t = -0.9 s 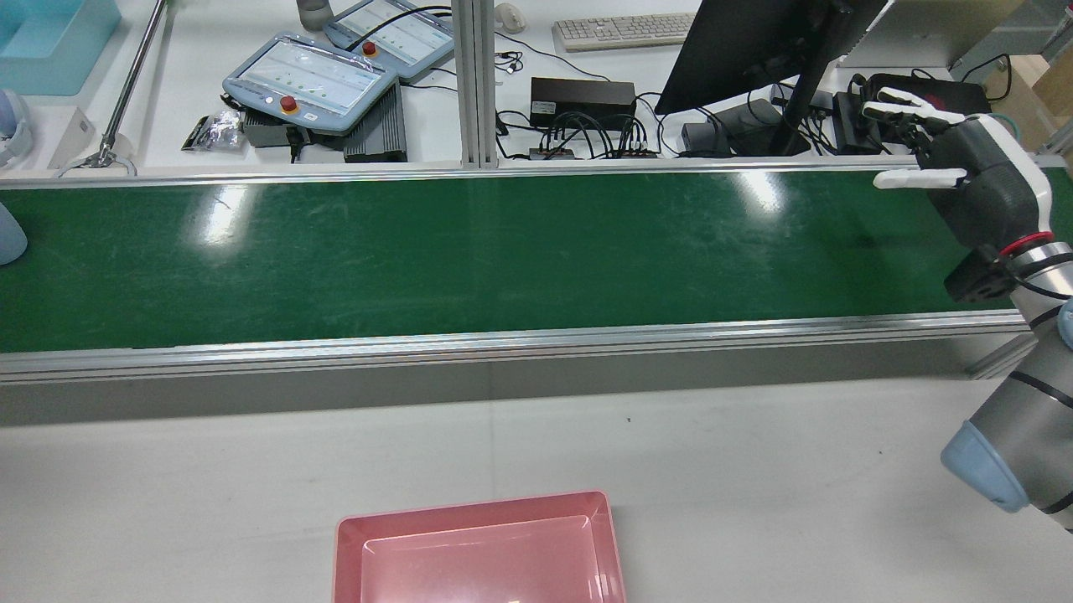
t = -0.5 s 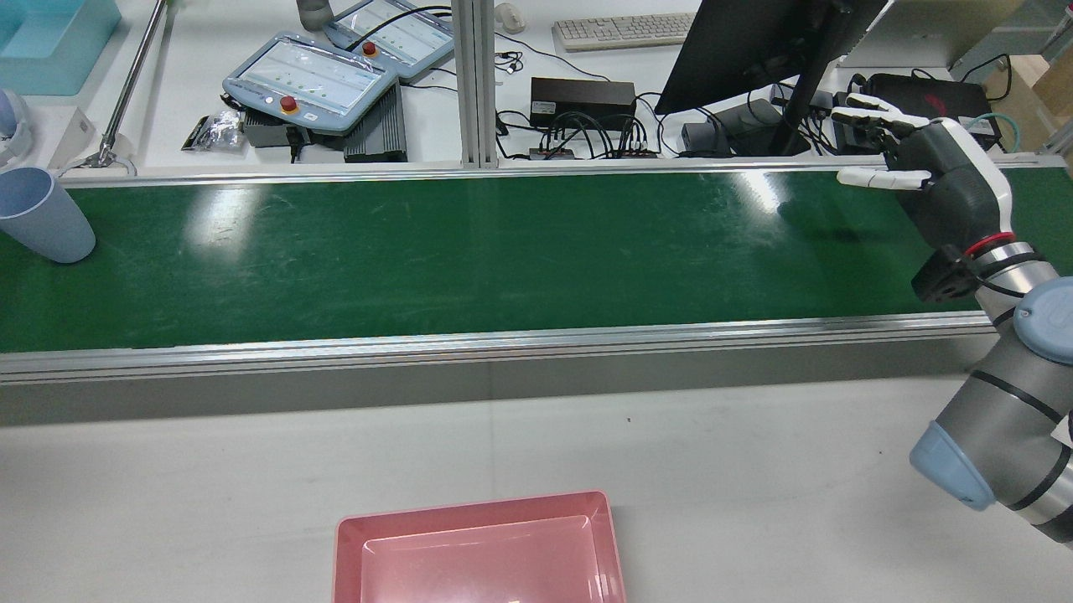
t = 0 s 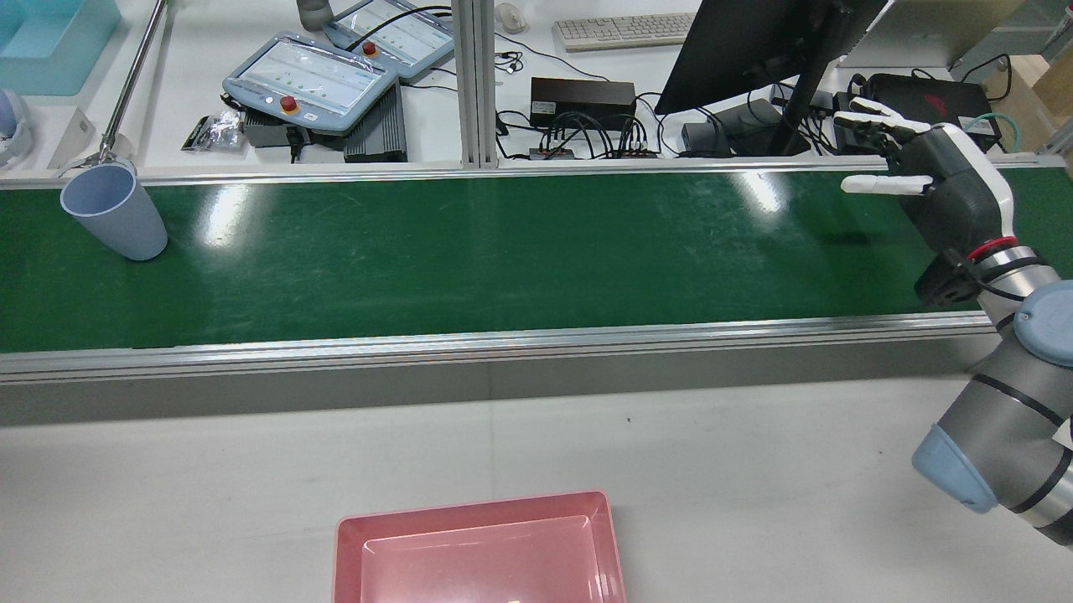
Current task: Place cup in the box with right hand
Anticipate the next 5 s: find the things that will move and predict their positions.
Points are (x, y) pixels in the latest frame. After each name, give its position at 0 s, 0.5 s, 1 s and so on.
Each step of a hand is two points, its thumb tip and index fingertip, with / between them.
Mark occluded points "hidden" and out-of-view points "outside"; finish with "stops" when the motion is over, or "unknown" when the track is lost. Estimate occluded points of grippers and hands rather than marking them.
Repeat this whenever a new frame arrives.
blue plastic cup: (114, 211) (198, 210) (280, 206) (362, 204) (438, 202) (516, 200) (591, 198) (661, 196) (734, 195) (802, 193) (841, 179)
right robot hand: (843, 184)/(835, 114) (835, 197)/(836, 121) (833, 204)/(829, 125) (822, 198)/(824, 126) (808, 212)/(806, 142) (802, 219)/(797, 147) (796, 219)/(795, 146) (793, 235)/(785, 154) (784, 231)/(777, 157) (784, 221)/(780, 153) (808, 193)/(801, 142)

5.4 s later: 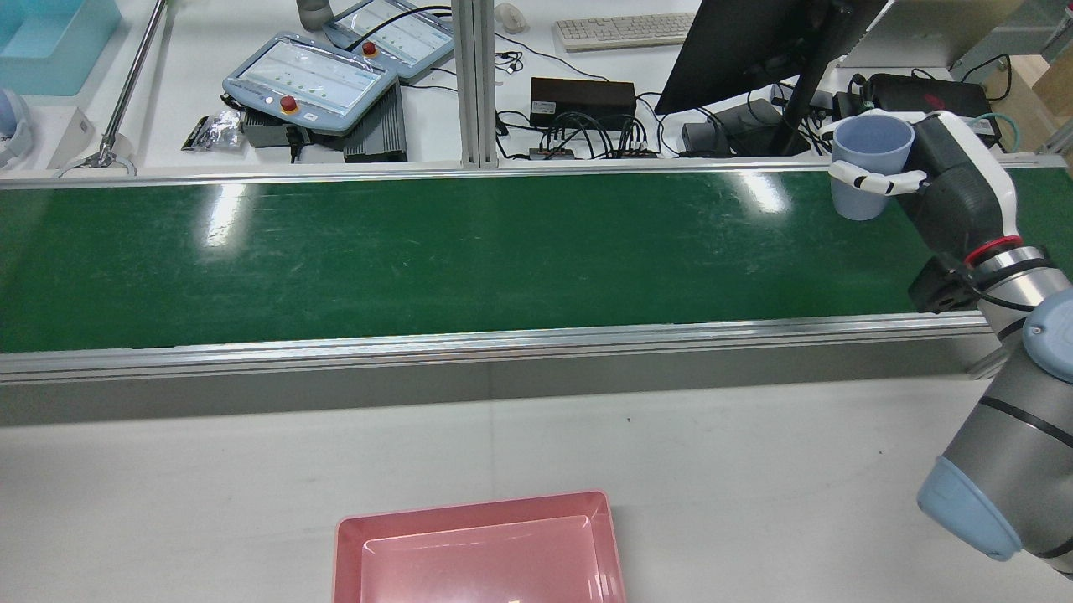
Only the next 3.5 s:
blue plastic cup: (868, 166) (771, 221) (624, 406) (566, 517) (538, 541) (530, 565) (534, 579) (538, 583)
right robot hand: (832, 168)/(821, 132) (733, 250)/(707, 192) (591, 458)/(563, 386) (534, 572)/(502, 491) (546, 598)/(477, 485) (593, 529)/(534, 379) (687, 416)/(637, 269) (758, 343)/(706, 214)

